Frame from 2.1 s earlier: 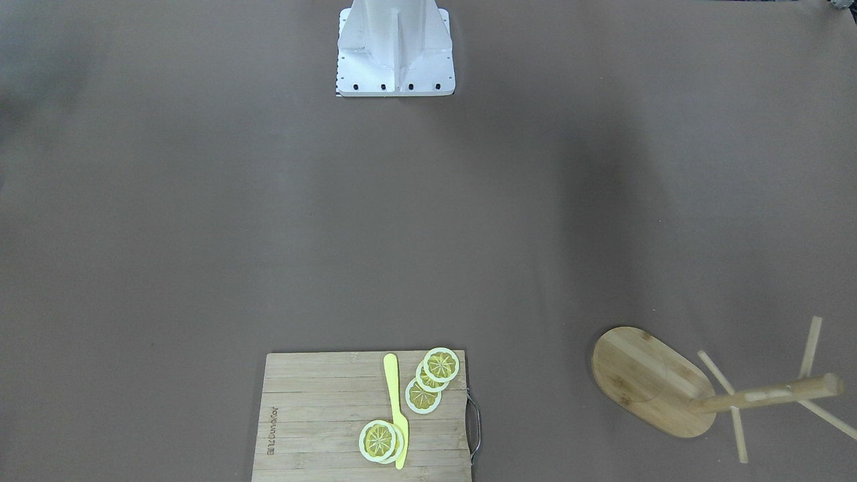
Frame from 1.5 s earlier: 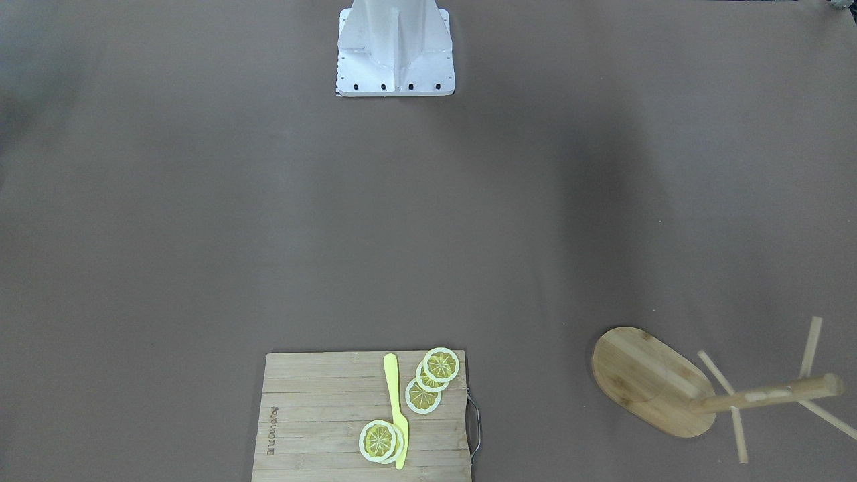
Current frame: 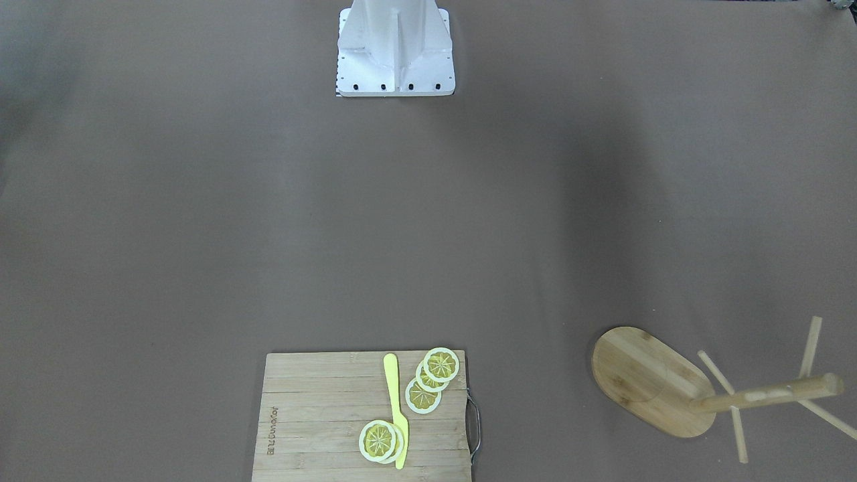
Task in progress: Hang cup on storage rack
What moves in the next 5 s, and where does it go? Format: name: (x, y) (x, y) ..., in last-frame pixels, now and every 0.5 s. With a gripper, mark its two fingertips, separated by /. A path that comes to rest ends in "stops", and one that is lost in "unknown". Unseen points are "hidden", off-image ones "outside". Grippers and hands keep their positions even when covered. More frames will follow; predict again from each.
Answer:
blue mug with yellow interior: hidden hidden (1, 262) (89, 254) (254, 237) (340, 224) (375, 214) (394, 209) stops
robot's left gripper: outside outside outside outside outside outside outside outside outside/(856, 215) outside/(833, 219) (740, 242)/(693, 211)
robot's right gripper: outside outside outside (79, 284)/(77, 283) (245, 236)/(243, 235) (332, 197)/(329, 196) (370, 192)/(368, 191) (372, 194)/(370, 193) (382, 203)/(361, 196) (356, 222)/(304, 208) (224, 265)/(162, 258)

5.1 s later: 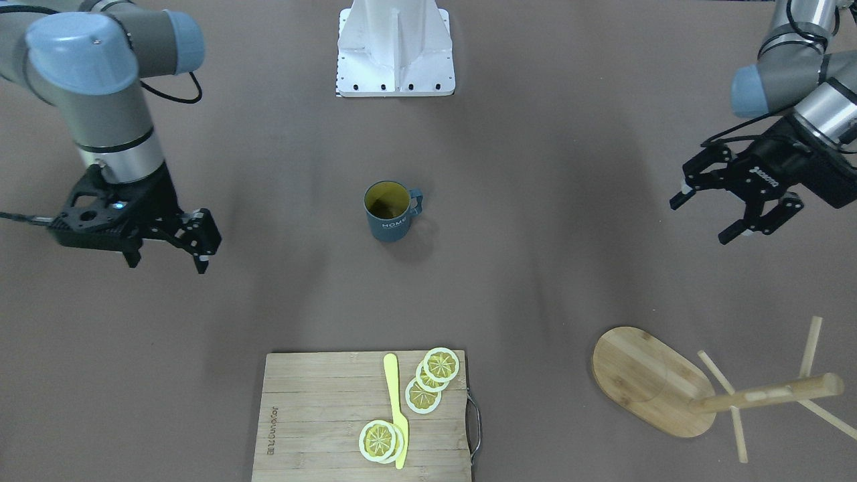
robot's left gripper: (719, 240)/(674, 208) (603, 242)/(560, 210) (519, 217)/(484, 183) (467, 200)/(438, 169) (433, 207)/(411, 179) (421, 204)/(401, 178) (424, 212)/(407, 191) (426, 214)/(408, 193) (423, 212)/(409, 195) (413, 201)/(407, 193) (421, 207)/(414, 200)
robot's right gripper: (202, 269)/(139, 264) (61, 282)/outside outside outside outside stops

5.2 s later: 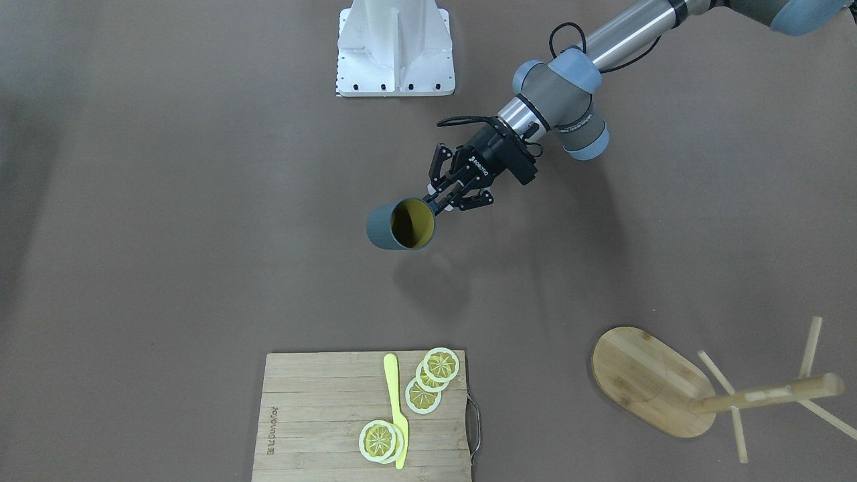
blue mug with yellow interior: (402, 224) (437, 263) (513, 320) (593, 379) (665, 419) (695, 409) (712, 396) (726, 389) (741, 385) (743, 388) (742, 393)
robot's left gripper: (428, 215)/(421, 207) (455, 239)/(450, 235) (492, 268)/(494, 267) (573, 328)/(583, 331) (642, 369)/(656, 374) (679, 357)/(694, 361) (692, 347)/(706, 352) (709, 340)/(723, 344) (725, 340)/(739, 344) (727, 345)/(741, 349) (710, 334)/(767, 349)

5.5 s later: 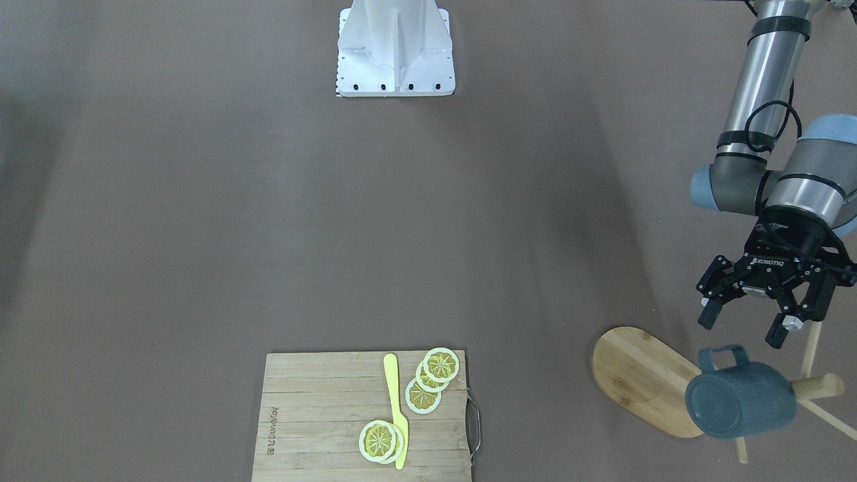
robot's left gripper: (706, 329)/(770, 345) (706, 307)/(770, 320) (682, 248)/(723, 246) (664, 221)/(664, 197) (734, 248)/(705, 212) (823, 292)/(764, 264) outside/(832, 275) outside/(852, 229) outside outside outside

